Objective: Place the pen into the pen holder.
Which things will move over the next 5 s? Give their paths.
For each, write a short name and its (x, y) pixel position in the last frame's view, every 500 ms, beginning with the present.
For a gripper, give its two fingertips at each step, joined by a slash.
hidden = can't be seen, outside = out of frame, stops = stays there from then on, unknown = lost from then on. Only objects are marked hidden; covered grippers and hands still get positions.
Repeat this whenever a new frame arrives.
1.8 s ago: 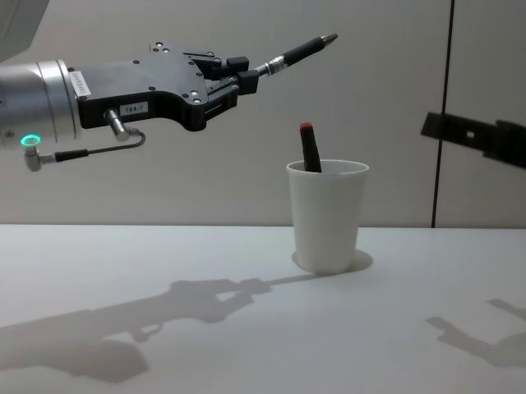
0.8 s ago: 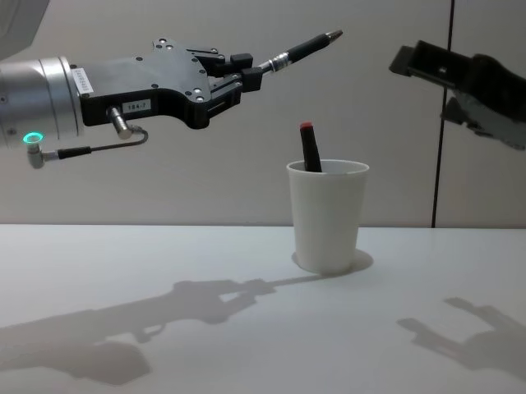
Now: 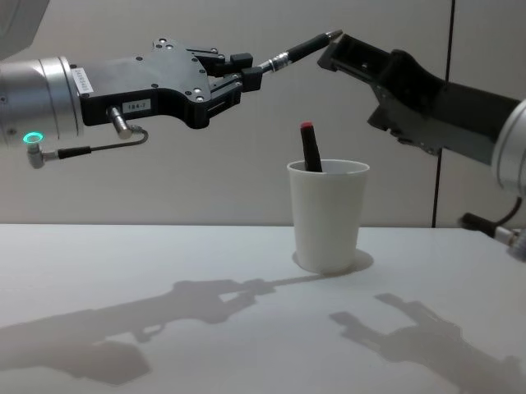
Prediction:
black pen with silver tip: (273, 66) (273, 66) (274, 68) (285, 81) (286, 86) stops
left gripper: (251, 62)/(261, 76) (251, 62)/(261, 76) (252, 65)/(262, 78) (262, 79)/(271, 92) (263, 84)/(272, 98) stops
right gripper: (323, 57)/(372, 118) (292, 54)/(340, 120) (278, 48)/(323, 117) (274, 46)/(318, 116) (275, 47)/(318, 118) (286, 52)/(321, 128) (285, 58)/(316, 136) (273, 47)/(306, 123) (275, 39)/(307, 115) (279, 35)/(310, 111) (279, 34)/(307, 109)

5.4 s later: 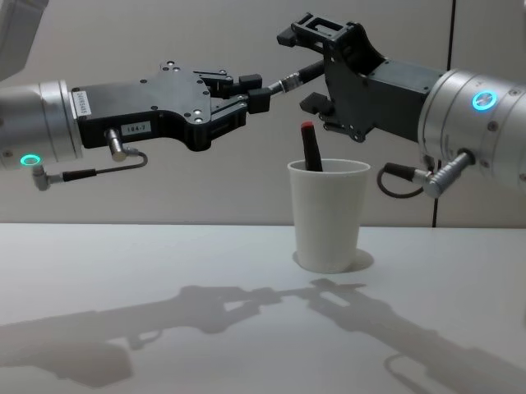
black pen with silver tip: (284, 85) (284, 85) (283, 85) (283, 85) (283, 85) (297, 77) (333, 55) (368, 34) (386, 21) (386, 42) (382, 53)
left gripper: (261, 83)/(270, 98) (261, 83)/(270, 98) (261, 83)/(270, 98) (261, 83)/(270, 98) (256, 76)/(277, 107) (253, 72)/(282, 114) (252, 70)/(283, 116) stops
right gripper: (281, 39)/(304, 103) (288, 59)/(299, 89) (293, 67)/(299, 83) (293, 67)/(299, 83) (293, 67)/(299, 83) (308, 57)/(314, 72) (345, 32)/(352, 46) (382, 7)/(390, 19) (394, 1)/(404, 4) (388, 15)/(399, 24) (383, 26)/(393, 35)

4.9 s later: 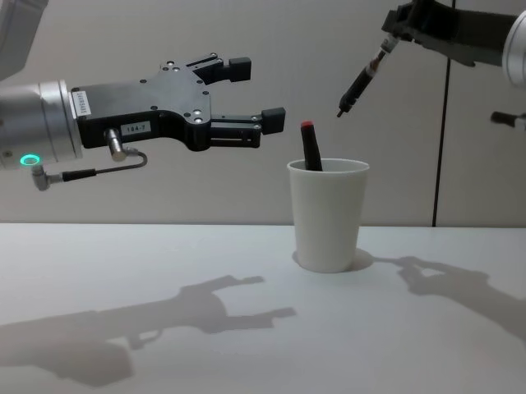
black pen with silver tip: (384, 51) (372, 59) (362, 84) (351, 109) (345, 122) (343, 128) (344, 148) (350, 180) (354, 193) stops
left gripper: (250, 69)/(284, 118) (250, 69)/(284, 118) (250, 69)/(284, 118) (250, 69)/(284, 118) (250, 69)/(284, 118) (250, 69)/(284, 118) (250, 69)/(284, 118) (250, 69)/(284, 118) (250, 69)/(284, 118) (250, 69)/(284, 118) (248, 80)/(288, 125)
right gripper: (385, 25)/(395, 34) (376, 33)/(385, 42) (364, 58)/(375, 66) (353, 83)/(364, 90) (346, 96)/(358, 104) (343, 101)/(355, 109) (338, 103)/(358, 112) (328, 99)/(367, 116) (331, 74)/(383, 102) (368, 20)/(421, 58) (393, 39)/(450, 73)

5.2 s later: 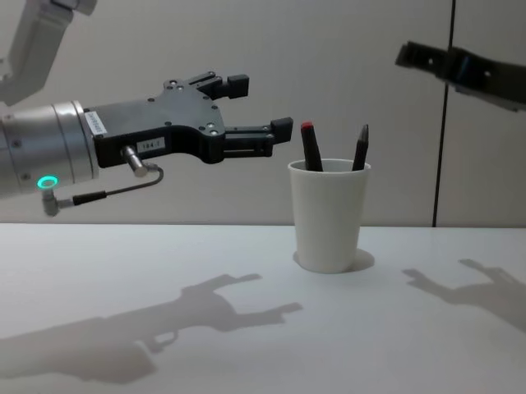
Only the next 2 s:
left gripper: (247, 85)/(290, 128) (236, 106)/(288, 143) (216, 127)/(276, 158) (186, 146)/(253, 174) (168, 157)/(238, 183)
right gripper: (399, 56)/(459, 85) (422, 112)/(477, 131) (441, 164)/(519, 159) (448, 176)/(523, 169) (451, 184)/(524, 175)

